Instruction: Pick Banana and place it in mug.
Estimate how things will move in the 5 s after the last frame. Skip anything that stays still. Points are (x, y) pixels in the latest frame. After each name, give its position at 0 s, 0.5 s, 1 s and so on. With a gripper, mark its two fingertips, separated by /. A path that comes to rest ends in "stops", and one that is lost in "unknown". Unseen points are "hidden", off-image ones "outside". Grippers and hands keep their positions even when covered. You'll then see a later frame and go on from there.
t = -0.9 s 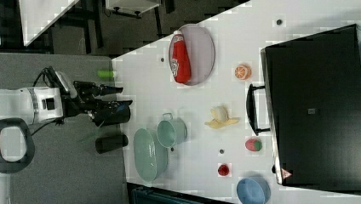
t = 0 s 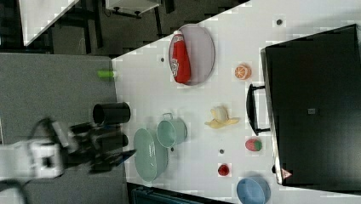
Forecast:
peeled toy banana: (221, 118) (221, 118) (221, 118) (221, 118) (221, 118) (220, 119) (196, 126) (168, 133) (155, 136) (150, 137) (145, 138)
black robot gripper: (120, 128)/(136, 151) (153, 123)/(170, 139) (186, 118)/(203, 127) (211, 117)/(229, 123) (217, 119)/(233, 123) (220, 117)/(228, 119) (194, 123)/(204, 126) (165, 130)/(176, 133) (151, 134)/(162, 137) (146, 135)/(156, 139) (141, 136)/(149, 140)

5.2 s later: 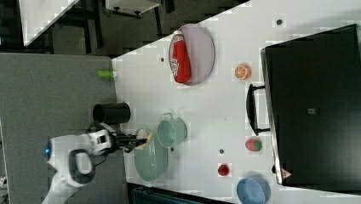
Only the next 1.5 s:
peeled toy banana: (143, 139) (156, 135) (166, 132) (166, 132)
black robot gripper: (139, 136)/(147, 141) (136, 131)/(147, 139) (128, 126)/(141, 138) (104, 119)/(115, 140)

